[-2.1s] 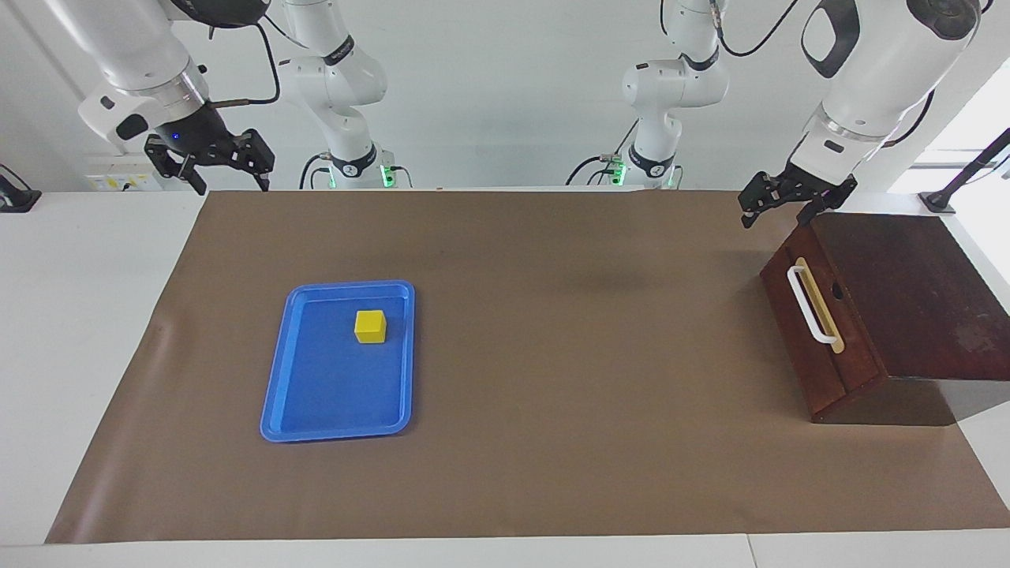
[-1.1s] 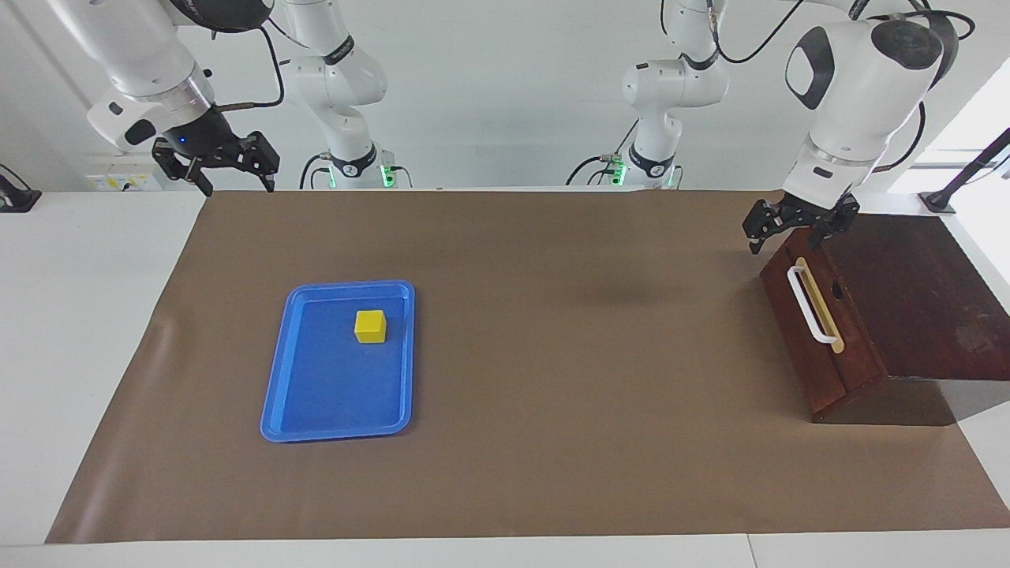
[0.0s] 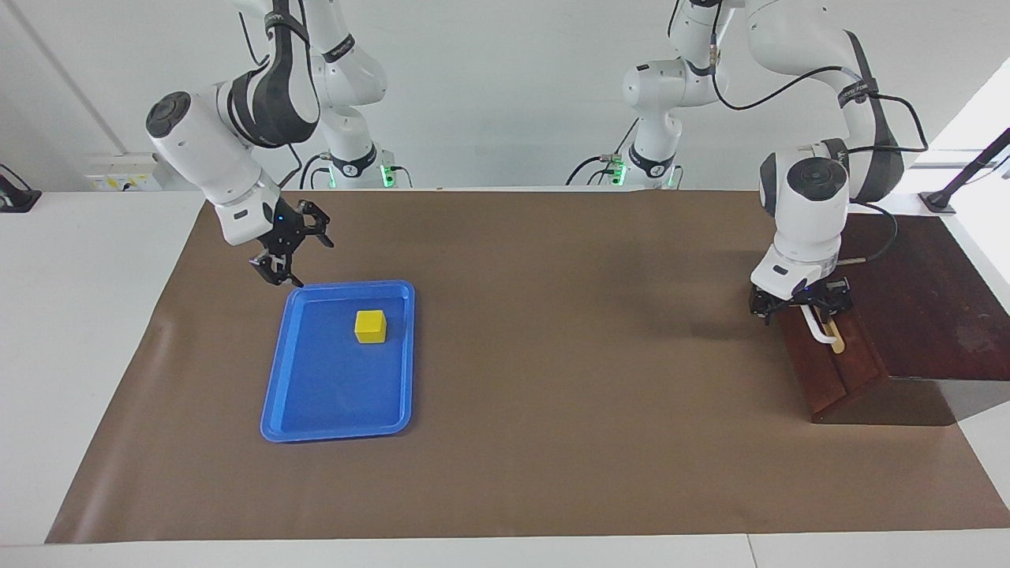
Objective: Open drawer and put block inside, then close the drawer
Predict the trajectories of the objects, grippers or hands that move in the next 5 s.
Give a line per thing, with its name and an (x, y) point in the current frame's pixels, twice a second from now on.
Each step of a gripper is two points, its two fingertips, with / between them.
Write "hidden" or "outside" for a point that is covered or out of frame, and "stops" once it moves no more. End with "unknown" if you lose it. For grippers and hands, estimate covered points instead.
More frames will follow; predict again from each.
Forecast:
yellow block: (369, 327) (369, 327) (369, 327) (369, 327) (369, 327) (369, 327) (369, 327) (370, 326) (371, 323) (384, 317) (430, 286)
wooden drawer with white handle: (874, 309) (857, 309) (824, 309) (795, 309) stops
robot's left gripper: (770, 321)/(823, 318) (764, 325)/(816, 321) (690, 330)/(737, 322) (680, 328)/(726, 319) (688, 307)/(734, 293) (700, 295)/(729, 266) (697, 298)/(714, 263) (703, 301)/(696, 259) (702, 301)/(687, 259) (702, 303)/(685, 262) (697, 305)/(678, 264)
robot's right gripper: (300, 285)/(329, 248) (331, 312)/(345, 274) (344, 315)/(352, 278) (358, 335)/(363, 298) (361, 339)/(363, 303) (362, 341)/(364, 305) (364, 341)/(365, 305) (365, 341)/(366, 307) (368, 336)/(369, 315) (375, 332)/(377, 310) (429, 300)/(431, 274)

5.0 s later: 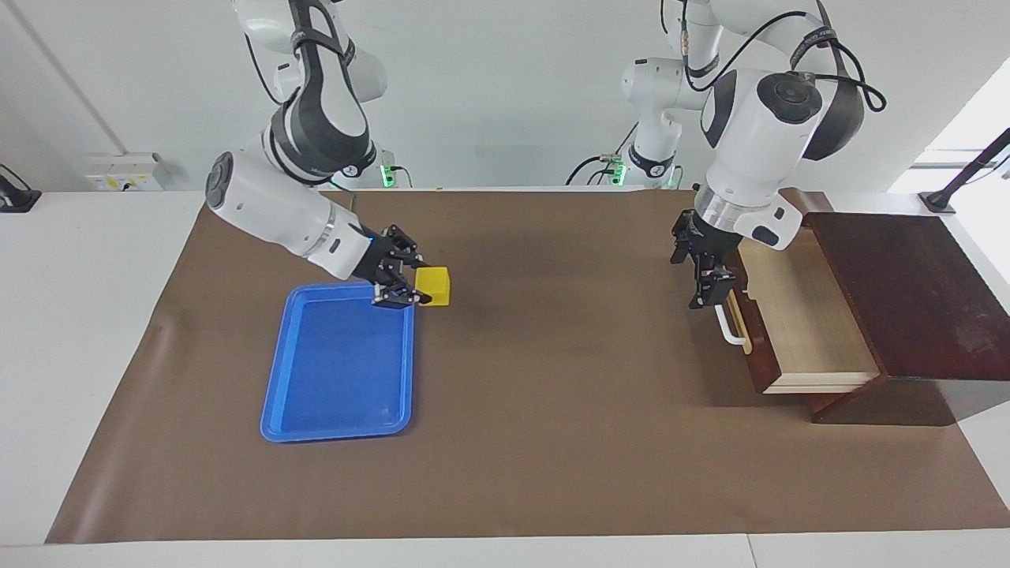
yellow block: (431, 286) (512, 262) (545, 260) (548, 261) (548, 262) (550, 260) (551, 259) (549, 259) (574, 271) (654, 282) (784, 274)
robot's left gripper: (697, 305)/(678, 264) (644, 302)/(628, 262) (594, 296)/(584, 256) (575, 289)/(566, 249) (568, 290)/(560, 249) (557, 284)/(552, 255) (556, 284)/(552, 258) (557, 282)/(553, 258) (564, 285)/(560, 261) (667, 301)/(659, 276) (803, 289)/(792, 264)
robot's right gripper: (429, 300)/(431, 274) (510, 276)/(510, 251) (543, 272)/(542, 248) (544, 273)/(543, 249) (544, 273)/(543, 249) (549, 271)/(548, 248) (549, 271)/(548, 247) (543, 281)/(544, 241) (544, 280)/(544, 239) (527, 282)/(528, 240) (492, 278)/(497, 233)

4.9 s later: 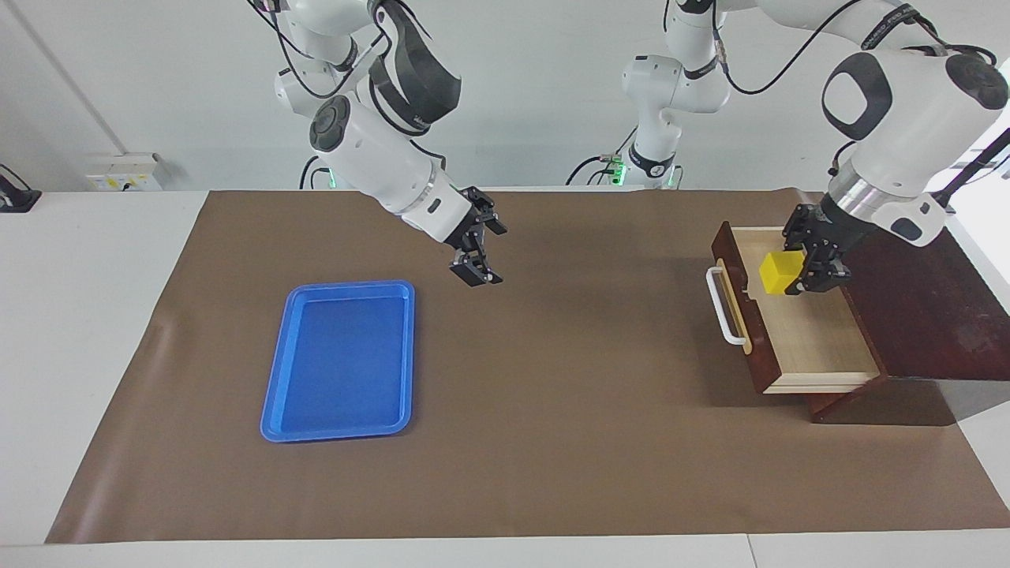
yellow block: (781, 273) (804, 285) (790, 301) (790, 303) (792, 301) hidden hidden hidden hidden hidden hidden
wooden drawer with white handle: (795, 309) (795, 309) (795, 309) (795, 309) (795, 309) (826, 309) (858, 309) (874, 309) stops
robot's left gripper: (792, 290)/(781, 265) (820, 301)/(810, 277) (804, 311)/(795, 285) (794, 307)/(778, 265) (741, 323)/(732, 281) (763, 323)/(757, 281) (838, 318)/(824, 278) (825, 305)/(825, 266) (735, 246)/(775, 228) (727, 235)/(774, 224) (728, 223)/(778, 218)
robot's right gripper: (499, 280)/(503, 235) (406, 289)/(426, 243) (334, 268)/(376, 231) (271, 245)/(324, 225) (232, 195)/(289, 192) (211, 173)/(270, 173) stops

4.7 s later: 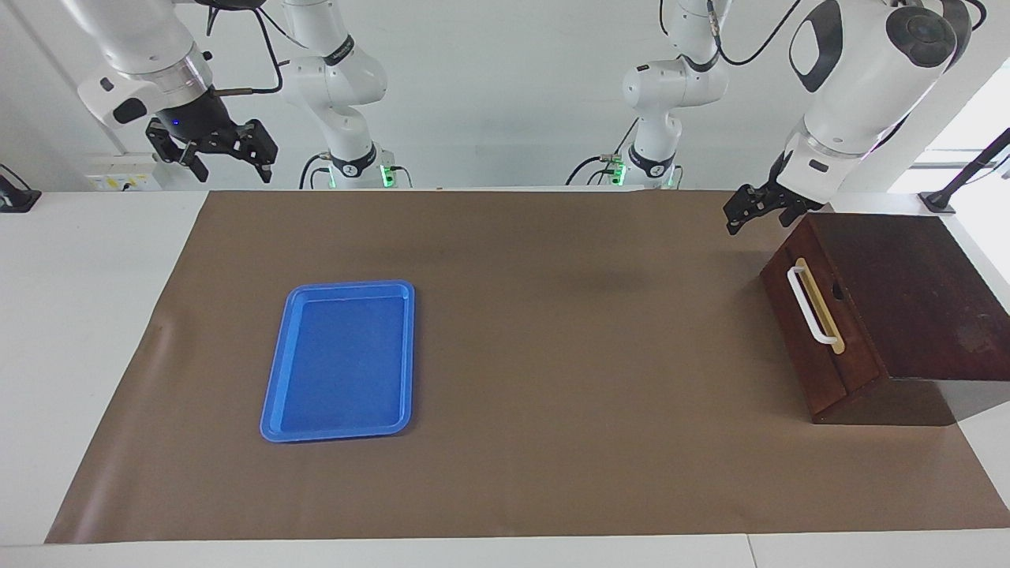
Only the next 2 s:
robot's left gripper: (734, 229)/(783, 221) (721, 217)/(772, 214) (716, 213)/(768, 213) (734, 213)/(786, 213) (738, 220)/(791, 220)

